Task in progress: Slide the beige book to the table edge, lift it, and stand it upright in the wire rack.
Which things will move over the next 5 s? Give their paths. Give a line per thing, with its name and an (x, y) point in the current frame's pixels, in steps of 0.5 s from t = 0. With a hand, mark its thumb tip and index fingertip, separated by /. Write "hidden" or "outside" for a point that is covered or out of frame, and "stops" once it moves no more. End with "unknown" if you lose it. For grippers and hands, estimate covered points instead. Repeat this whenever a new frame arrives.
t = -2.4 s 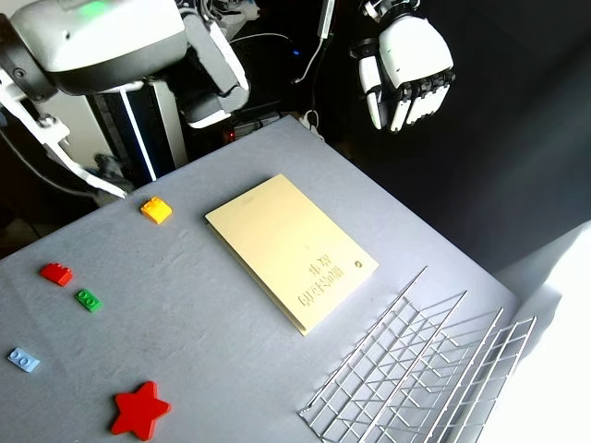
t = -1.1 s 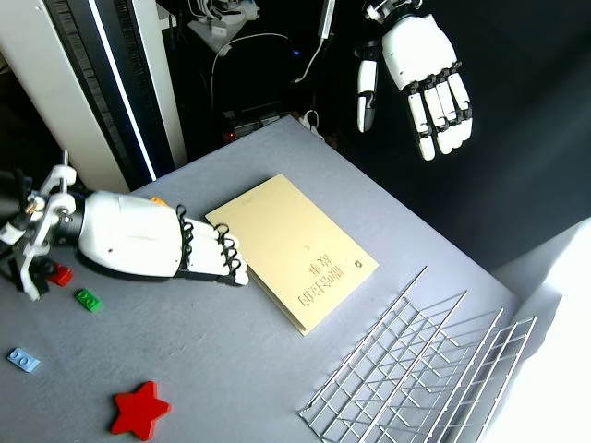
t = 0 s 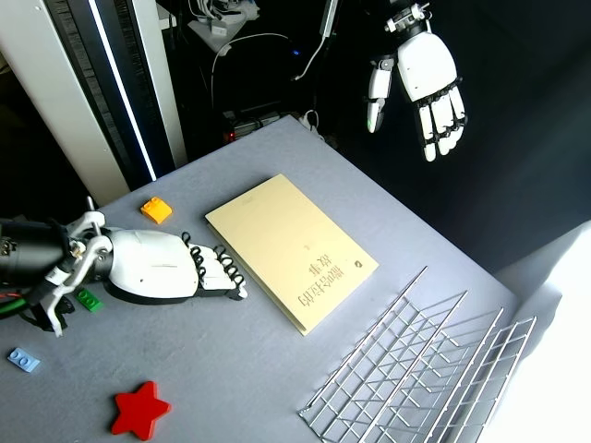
beige book: (292, 250) (292, 250) (296, 249) (308, 241) (323, 232) (333, 226) (338, 223) (348, 217) (356, 211) (361, 208) (366, 204)
left robot hand: (185, 247)/(227, 258) (199, 254)/(242, 267) (210, 253)/(253, 266) (228, 243)/(268, 257) (247, 233)/(285, 247) (262, 225)/(298, 240) (270, 220)/(306, 235) (282, 212)/(317, 228) (293, 207)/(327, 222) (300, 203)/(334, 218) (308, 200)/(341, 215)
right robot hand: (372, 131)/(430, 160) (362, 135)/(416, 173) (370, 138)/(425, 173) (374, 140)/(430, 174) (376, 142)/(433, 175) (378, 143)/(436, 176) (381, 142)/(439, 174) (383, 142)/(442, 174) (387, 142)/(446, 172) (389, 142)/(448, 172) (392, 141)/(450, 172)

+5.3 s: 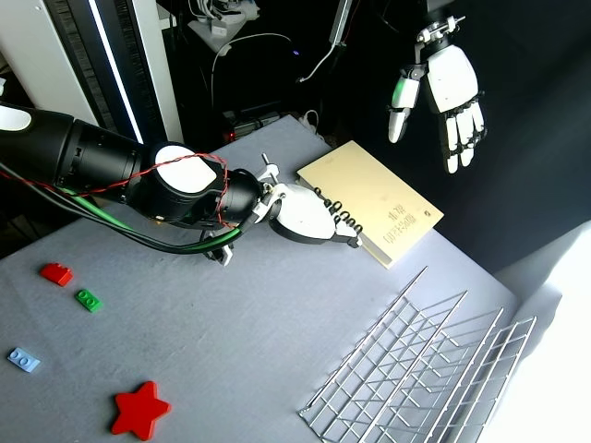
left robot hand: (312, 197)/(345, 212) (316, 194)/(349, 208) (320, 190)/(353, 205) (307, 193)/(344, 209) (281, 193)/(327, 210) (225, 170)/(301, 191) (227, 151)/(318, 181) (232, 140)/(323, 169) (231, 137)/(322, 165) stops
right robot hand: (393, 141)/(452, 172) (393, 141)/(452, 171) (393, 141)/(452, 171) (396, 142)/(455, 171) (401, 141)/(459, 170) (412, 138)/(468, 159) (403, 144)/(453, 165) (393, 154)/(437, 176) (398, 166)/(441, 190) (404, 177)/(447, 203) (400, 183)/(442, 205)

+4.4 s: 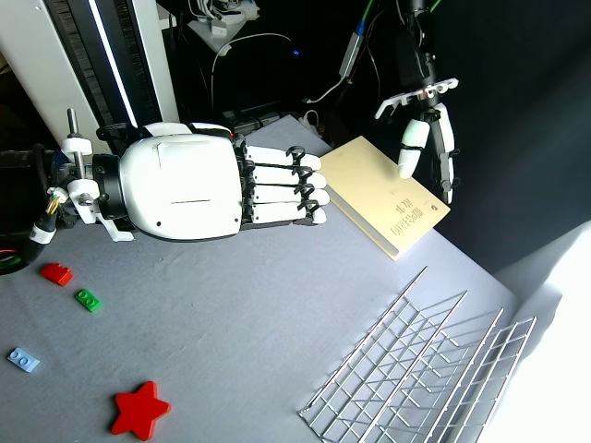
beige book: (378, 197) (377, 197) (377, 197) (377, 196) (376, 195) (384, 192) (403, 187) (422, 189) (459, 189) (517, 182) (539, 187)
right robot hand: (404, 176)/(448, 202) (401, 182)/(443, 204) (397, 187)/(439, 207) (393, 192)/(434, 208) (392, 191)/(429, 206) (399, 187)/(435, 201) (419, 178)/(458, 191) (433, 175)/(481, 188) (461, 166)/(516, 177) (516, 150)/(571, 160) (548, 137)/(585, 159)

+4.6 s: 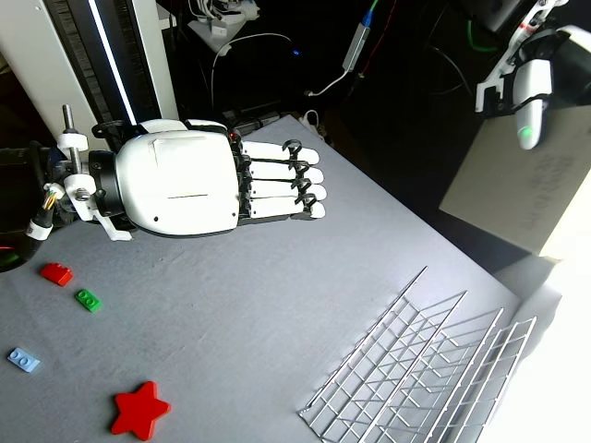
beige book: (529, 181) (542, 188) (554, 196) (551, 210) (548, 223) (544, 226) (536, 237) (537, 249) (529, 256) (527, 248) (520, 240)
right robot hand: (527, 147)/(582, 157) (553, 135)/(586, 159) (578, 123)/(589, 162) (567, 140)/(589, 175) (557, 157)/(589, 189) (547, 165)/(587, 194) (528, 185)/(577, 209) (528, 196)/(576, 220) (519, 202)/(569, 226) (520, 188)/(569, 215) (512, 184)/(562, 212)

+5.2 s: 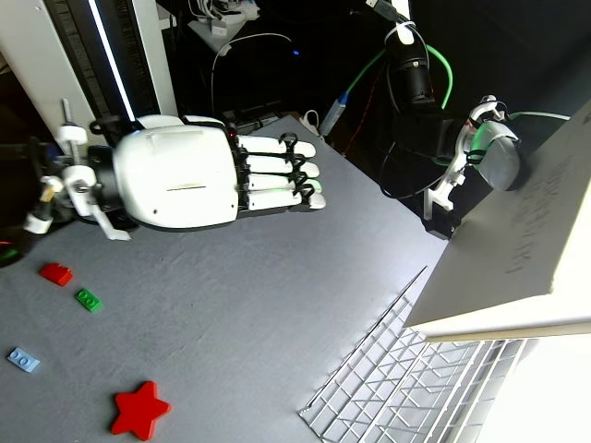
beige book: (515, 239) (518, 243) (521, 247) (519, 253) (511, 255) (517, 257) (524, 259) (521, 258) (519, 247) (520, 254) (521, 261)
left robot hand: (223, 127)/(315, 150) (186, 174)/(274, 228) (148, 221)/(233, 307) (139, 223)/(226, 316) (141, 206)/(232, 293) (143, 208)/(235, 294) (146, 204)/(237, 288) (147, 200)/(238, 284) (148, 199)/(240, 281) (150, 198)/(242, 278) (151, 196)/(244, 275)
right robot hand: (505, 187)/(556, 215) (507, 193)/(558, 220) (510, 198)/(560, 224) (506, 202)/(557, 228) (492, 209)/(545, 234) (503, 209)/(553, 233) (514, 208)/(561, 234) (511, 208)/(559, 234) (506, 204)/(556, 229) (508, 207)/(557, 232) (510, 209)/(558, 235)

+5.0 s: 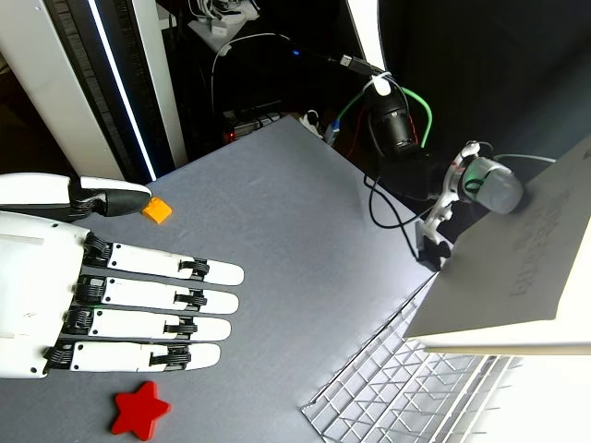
beige book: (521, 261) (521, 259) (520, 258) (518, 259) (515, 260) (506, 261) (496, 261) (488, 261) (496, 283) (499, 294) (486, 296)
left robot hand: (151, 196)/(244, 275) (154, 192)/(247, 272) (155, 190)/(249, 269) (156, 188)/(250, 266) (157, 187)/(251, 264) (157, 187)/(252, 263) (159, 186)/(254, 260) (159, 188)/(254, 260) (161, 188)/(255, 258) (163, 186)/(259, 256) (166, 183)/(262, 252)
right robot hand: (510, 209)/(558, 235) (506, 208)/(556, 234) (503, 209)/(554, 234) (500, 212)/(551, 237) (496, 216)/(548, 239) (483, 222)/(544, 242) (465, 228)/(544, 244) (454, 232)/(549, 246) (457, 244)/(537, 263) (459, 250)/(531, 271) (446, 253)/(518, 274)

